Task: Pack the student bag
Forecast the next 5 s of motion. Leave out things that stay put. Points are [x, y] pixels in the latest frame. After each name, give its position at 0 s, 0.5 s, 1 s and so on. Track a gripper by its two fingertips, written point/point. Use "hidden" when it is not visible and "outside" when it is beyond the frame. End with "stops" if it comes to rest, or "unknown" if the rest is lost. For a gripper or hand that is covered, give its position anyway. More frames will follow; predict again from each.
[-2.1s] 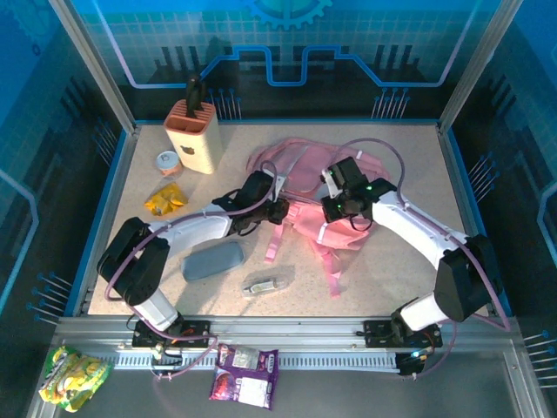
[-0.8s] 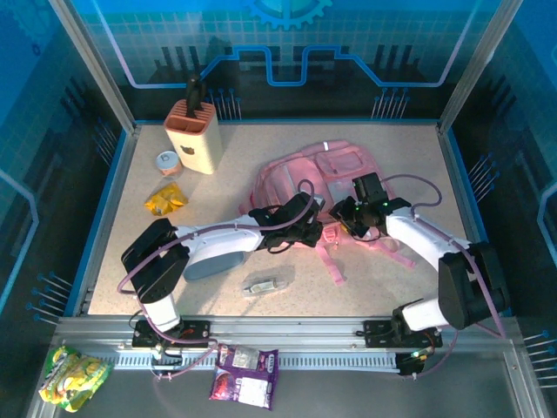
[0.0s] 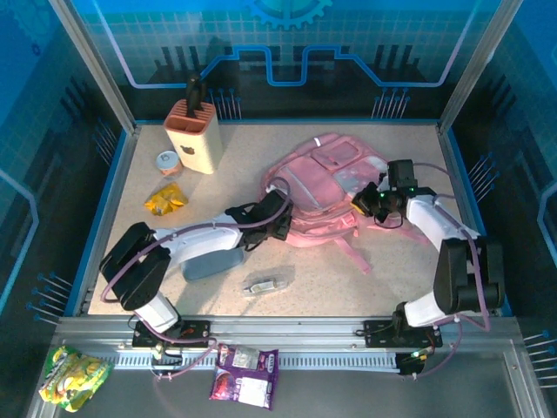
pink backpack: [326, 188] [319, 183] [322, 188] [322, 190] [323, 191] [322, 189] [314, 184] [312, 182] [312, 184] stops
robot's left gripper: [279, 221]/[280, 221] [299, 223]/[299, 224] [315, 228]/[316, 228] [318, 231]/[318, 231] [309, 230]/[310, 230] [279, 218]/[280, 218] [312, 224]/[313, 224] [311, 224]/[312, 225] [290, 224]/[291, 224] [268, 197]/[269, 196] [259, 200]/[269, 198]
robot's right gripper: [353, 204]/[354, 205] [349, 177]/[357, 184] [347, 198]/[358, 209] [334, 214]/[340, 222] [344, 216]/[344, 216] [354, 199]/[355, 199] [342, 190]/[348, 199] [327, 204]/[329, 207] [335, 201]/[335, 201] [336, 206]/[336, 207] [331, 207]/[339, 215]

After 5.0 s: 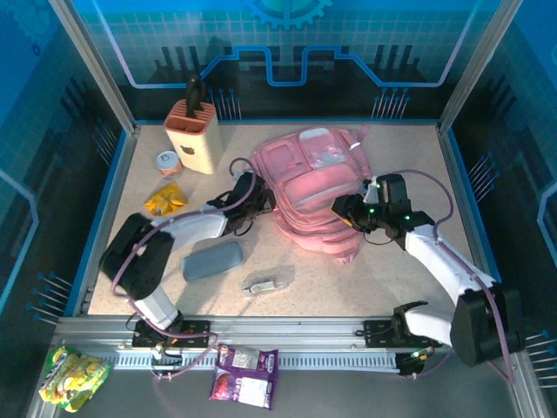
blue-grey pencil case: [212, 261] [212, 261] [215, 259] [218, 259] [221, 262] [222, 265] [222, 265] [221, 264] [220, 263] [227, 251] [250, 231]
robot's left gripper: [259, 200]/[270, 197] [214, 234]/[235, 226] [187, 274]/[214, 256] [187, 275]/[208, 255] [188, 260]/[206, 239] [183, 265]/[204, 243] [175, 274]/[196, 250] [172, 276]/[192, 250] [169, 275]/[188, 249] [170, 264]/[189, 238] [176, 251]/[197, 228]
robot's right gripper: [331, 207]/[339, 215] [282, 233]/[304, 224] [242, 252]/[260, 234] [226, 253]/[241, 235] [228, 278]/[243, 255] [226, 277]/[241, 250] [223, 280]/[235, 253] [228, 283]/[240, 256] [231, 281]/[242, 256] [233, 273]/[242, 253] [255, 256]/[268, 239]

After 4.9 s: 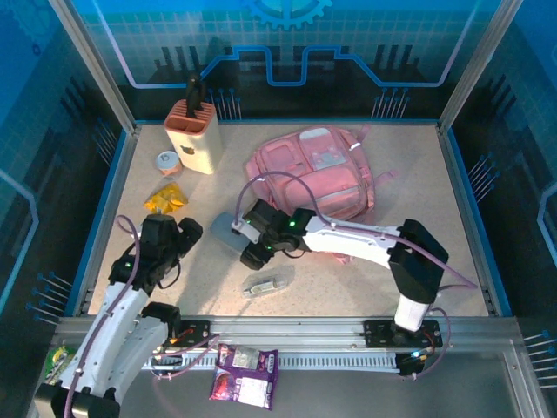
pink backpack: [313, 188] [313, 188] [313, 188] [313, 187] [312, 187] [311, 192] [309, 200] stops
blue-grey pencil case: [238, 237] [298, 210] [359, 209] [363, 211] [367, 214] [361, 218] [334, 202] [318, 197] [314, 200] [310, 193] [308, 191]
robot's left gripper: [172, 253]/[194, 229] [211, 231]/[239, 220] [284, 204]/[309, 221] [314, 197]/[329, 218] [324, 202]/[324, 202] [315, 170]/[315, 171] [305, 171]/[306, 172] [299, 169]/[300, 170] [299, 170]/[300, 171] [301, 171]/[302, 172] [292, 187]/[306, 190]
robot's right gripper: [248, 259]/[260, 241] [299, 236]/[317, 225] [351, 227]/[374, 224] [356, 231]/[379, 231] [358, 230]/[380, 231] [356, 234]/[378, 234] [319, 221]/[339, 218] [304, 210]/[329, 205] [316, 222]/[330, 221] [303, 215]/[319, 213] [332, 218]/[354, 215]

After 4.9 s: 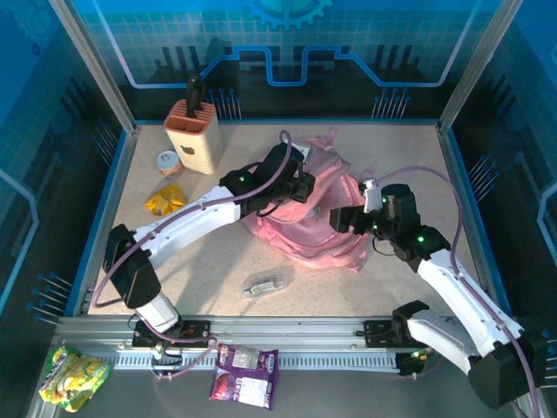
robot's left gripper: [302, 180]/[309, 182] [249, 209]/[262, 203] [248, 210]/[256, 203] [261, 204]/[263, 202] [267, 202]/[267, 201] [280, 216]/[280, 216] [283, 219]/[283, 219] [293, 227]/[293, 227] stops
robot's right gripper: [331, 213]/[351, 210] [320, 232]/[340, 232] [314, 240]/[335, 242] [313, 240]/[335, 242] [319, 215]/[342, 220] [336, 192]/[363, 199] [322, 223]/[349, 221] [305, 242]/[322, 240] [309, 237]/[323, 236] [309, 242]/[318, 240] [306, 240]/[311, 239]

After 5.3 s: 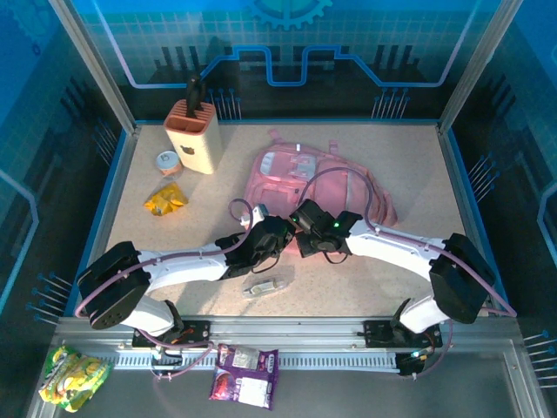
robot's left gripper: [292, 227]/[292, 226] [289, 226]/[289, 226] [287, 225]/[287, 225] [282, 221]/[283, 221] [269, 209]/[269, 209] [261, 209]/[272, 200] [284, 235]/[292, 227] [289, 241]/[295, 233] [289, 234]/[299, 221] [297, 227]/[297, 227] [288, 213]/[288, 213]
robot's right gripper: [308, 240]/[309, 240] [312, 242]/[312, 242] [303, 241]/[308, 239] [309, 238]/[310, 238] [341, 244]/[341, 244] [310, 254]/[310, 254] [309, 254]/[310, 254] [309, 254]/[310, 254] [310, 253]/[310, 253] [314, 252]/[314, 251] [329, 244]/[329, 244]

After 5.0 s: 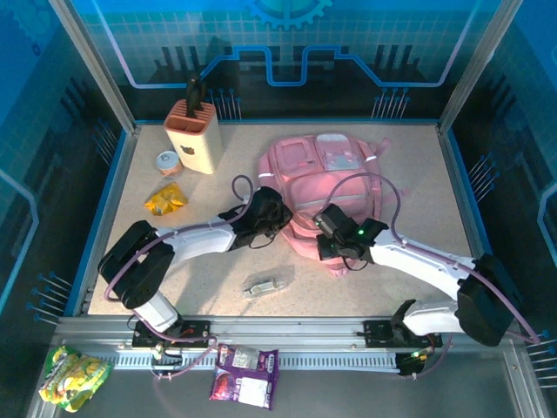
robot's left gripper: [288, 214]/[288, 213] [282, 205]/[288, 200] [292, 230]/[302, 218] [298, 238]/[306, 227] [304, 228]/[304, 228] [294, 220]/[294, 219] [273, 194]/[273, 194] [276, 211]/[286, 201] [276, 214]/[283, 204] [279, 203]/[284, 195] [284, 195]/[284, 195]
robot's right gripper: [328, 244]/[329, 244] [327, 241]/[328, 241] [325, 243]/[325, 243] [324, 243]/[325, 243] [324, 243]/[325, 243] [329, 237]/[330, 236] [334, 245]/[335, 245] [329, 241]/[330, 241] [326, 240]/[327, 240] [325, 241]/[326, 241] [312, 237]/[321, 235]

